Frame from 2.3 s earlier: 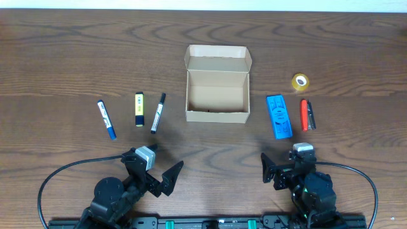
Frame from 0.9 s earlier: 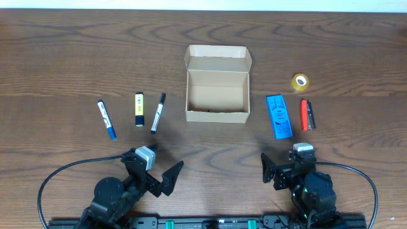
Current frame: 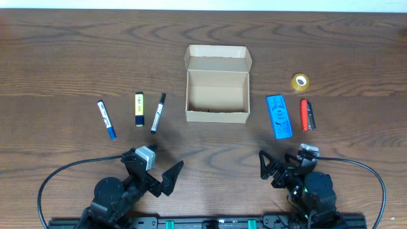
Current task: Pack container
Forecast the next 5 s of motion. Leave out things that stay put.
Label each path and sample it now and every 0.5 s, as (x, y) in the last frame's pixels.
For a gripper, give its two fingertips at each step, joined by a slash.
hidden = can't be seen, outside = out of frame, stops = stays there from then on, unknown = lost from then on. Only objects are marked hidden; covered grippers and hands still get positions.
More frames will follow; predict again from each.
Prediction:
blue rectangular eraser: (279, 116) (279, 116) (279, 116) (279, 116) (279, 116) (279, 116) (279, 116) (280, 115) (252, 99) (224, 83) (214, 84)
robot's right gripper: (261, 152)/(285, 155) (254, 148)/(279, 146) (256, 117)/(289, 114) (262, 114)/(292, 110) (265, 113)/(293, 109) (264, 116)/(290, 113) (270, 114)/(285, 112) (271, 111)/(285, 110) (274, 75)/(290, 75) (211, 69)/(226, 60) (206, 86)/(215, 74)

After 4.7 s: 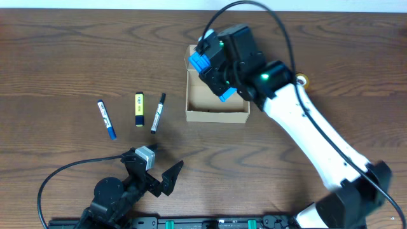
blue rectangular eraser: (212, 76) (214, 88) (216, 96) (214, 102) (213, 106) (214, 106) (214, 106) (215, 106) (219, 107) (222, 109) (223, 109)
cardboard box: (218, 85) (218, 85) (218, 85) (218, 85) (218, 86) (218, 87) (218, 87) (220, 87) (224, 88) (227, 89) (228, 90)
robot's right gripper: (203, 76)/(216, 65) (207, 87)/(214, 73) (210, 98)/(214, 84) (207, 107)/(209, 92) (206, 112)/(209, 88) (206, 89)/(223, 67) (230, 90)/(259, 86) (248, 101)/(276, 105) (254, 105)/(283, 109) (261, 93)/(295, 97) (309, 90)/(344, 101)

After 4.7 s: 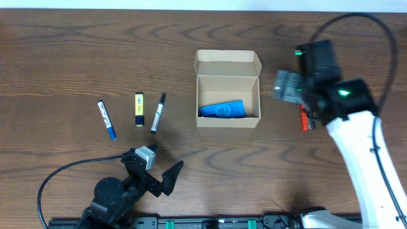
red stapler: (308, 114) (308, 114) (308, 114) (308, 114) (305, 114) (303, 113) (307, 106) (278, 86) (234, 80) (225, 88) (224, 91)
robot's right gripper: (284, 84)/(321, 92) (308, 100)/(341, 110) (296, 110)/(326, 116) (289, 114)/(315, 118) (292, 113)/(308, 116) (296, 113)/(304, 115) (299, 113)/(307, 115) (281, 63)/(289, 62) (221, 86)/(226, 80) (221, 90)/(225, 83) (223, 94)/(225, 88)

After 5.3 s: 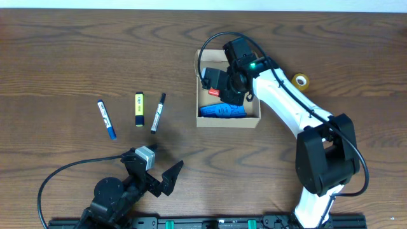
red stapler: (224, 94) (217, 95) (216, 96) (217, 93) stops
robot's right gripper: (222, 96)/(224, 89) (215, 96)/(216, 89) (214, 99)/(215, 90) (213, 102)/(215, 88) (211, 79)/(218, 58) (276, 51)/(298, 36) (292, 64)/(314, 60) (288, 77)/(311, 76) (288, 80)/(313, 81) (291, 79)/(315, 83) (287, 79)/(308, 82)

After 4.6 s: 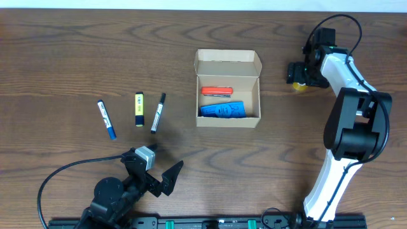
yellow tape roll: (300, 82) (299, 82) (298, 82) (298, 79) (301, 47) (248, 45) hidden hidden hidden hidden hidden
robot's right gripper: (290, 79)/(313, 83) (287, 79)/(308, 83) (290, 81)/(305, 84) (292, 76)/(307, 79) (290, 43)/(306, 45) (235, 46)/(251, 43) (229, 72)/(247, 66) (232, 90)/(248, 86) (234, 92)/(249, 90) (237, 93)/(252, 90) (238, 95)/(252, 90)

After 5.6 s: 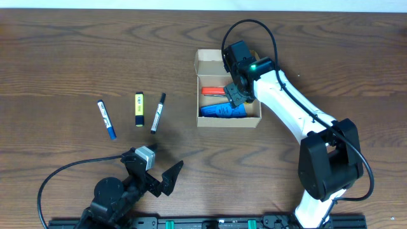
robot's left gripper: (158, 146)/(182, 162) (158, 146)/(182, 162) (158, 146)/(182, 162) (157, 145)/(182, 162) (156, 144)/(181, 161) (149, 147)/(176, 162) (127, 124)/(161, 129) (131, 99)/(165, 104) (118, 98)/(149, 98) (126, 104)/(154, 105) (127, 109)/(151, 109)
robot's right gripper: (235, 98)/(255, 89) (243, 92)/(265, 83) (265, 116)/(290, 108) (268, 146)/(300, 133) (271, 155)/(304, 140) stops

